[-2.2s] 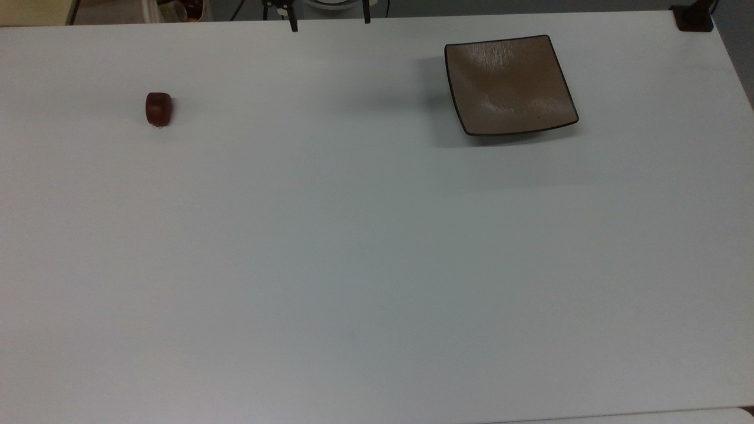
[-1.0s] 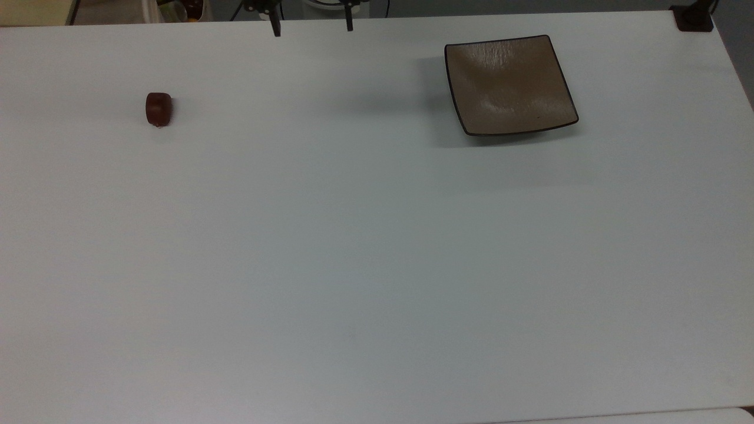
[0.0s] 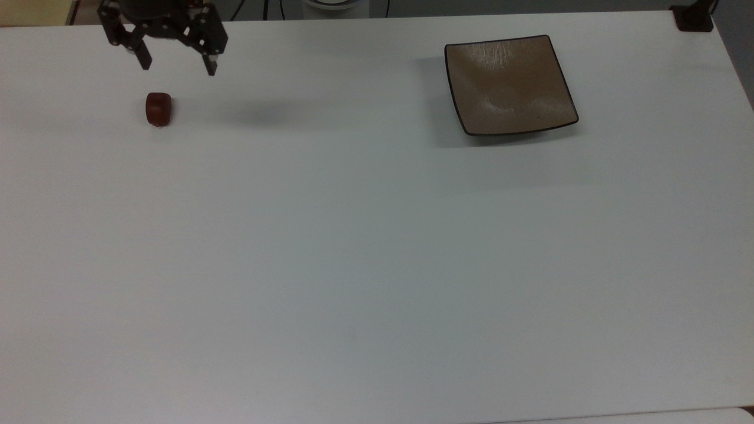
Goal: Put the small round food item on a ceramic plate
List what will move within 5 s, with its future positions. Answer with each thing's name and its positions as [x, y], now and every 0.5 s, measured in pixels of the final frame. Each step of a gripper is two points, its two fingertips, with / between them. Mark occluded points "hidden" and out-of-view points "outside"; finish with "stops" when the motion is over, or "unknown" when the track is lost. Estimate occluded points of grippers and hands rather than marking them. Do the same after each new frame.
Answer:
small dark reddish-brown food item: [159, 110] [159, 110] [159, 110] [159, 110] [159, 110] [159, 110] [157, 109] [161, 98] [181, 65] [235, 45] [302, 52]
gripper: [151, 69]/[210, 74] [128, 85]/[182, 88] [134, 101]/[185, 102] [140, 109]/[189, 110] [141, 121]/[188, 123] [140, 121]/[187, 123] [153, 123]/[171, 124] [160, 111]/[174, 112] [177, 78]/[194, 77] [228, 59]/[247, 55] [294, 64]/[314, 59]

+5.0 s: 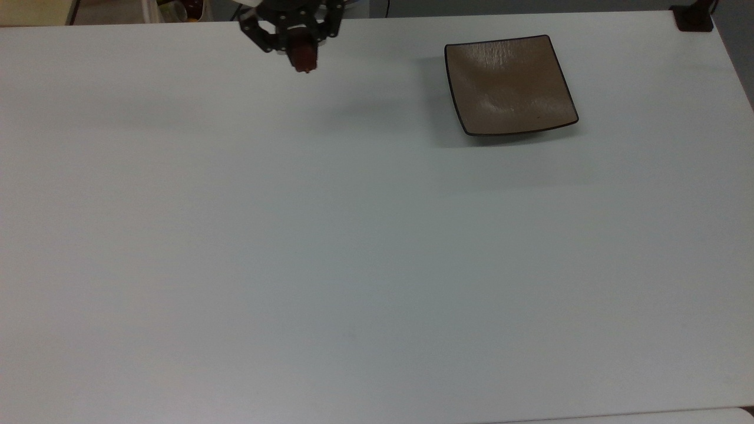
small dark reddish-brown food item: [303, 52] [410, 45] [484, 50] [510, 72] [510, 88] [508, 94] stops
gripper: [295, 64]/[315, 59] [406, 55]/[426, 51] [478, 56]/[497, 52] [497, 86]/[514, 83] [503, 97]/[519, 95] [493, 106]/[520, 102] [492, 102]/[539, 95] [448, 74]/[504, 73] [357, 45]/[419, 50] [322, 47]/[385, 46] [324, 48]/[387, 44]

